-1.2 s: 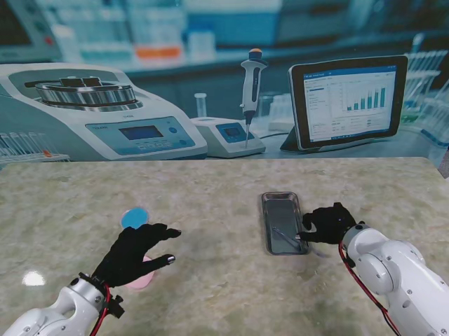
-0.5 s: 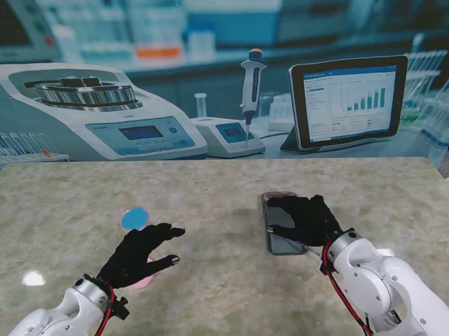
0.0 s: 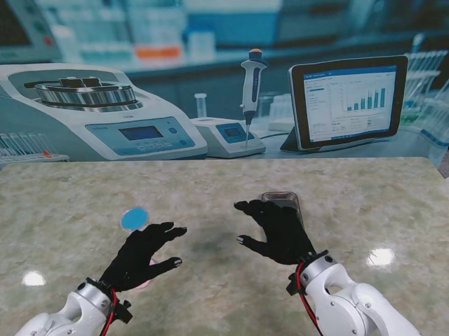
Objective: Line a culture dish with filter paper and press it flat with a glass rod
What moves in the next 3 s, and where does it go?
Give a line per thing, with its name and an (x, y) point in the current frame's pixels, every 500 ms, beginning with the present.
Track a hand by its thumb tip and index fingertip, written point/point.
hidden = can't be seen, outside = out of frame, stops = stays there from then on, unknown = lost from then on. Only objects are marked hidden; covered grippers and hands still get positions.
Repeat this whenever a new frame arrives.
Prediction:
left hand: (180, 262)/(186, 230) (184, 262)/(187, 226) (187, 266)/(187, 228) (187, 270)/(184, 232) (192, 272)/(189, 234) (197, 274)/(193, 237) (199, 276)/(196, 238)
right hand: (239, 239)/(236, 206) (226, 247)/(223, 211) (217, 262)/(213, 224) (216, 262)/(214, 225) (217, 269)/(215, 231) (219, 276)/(217, 236) (220, 279)/(217, 239)

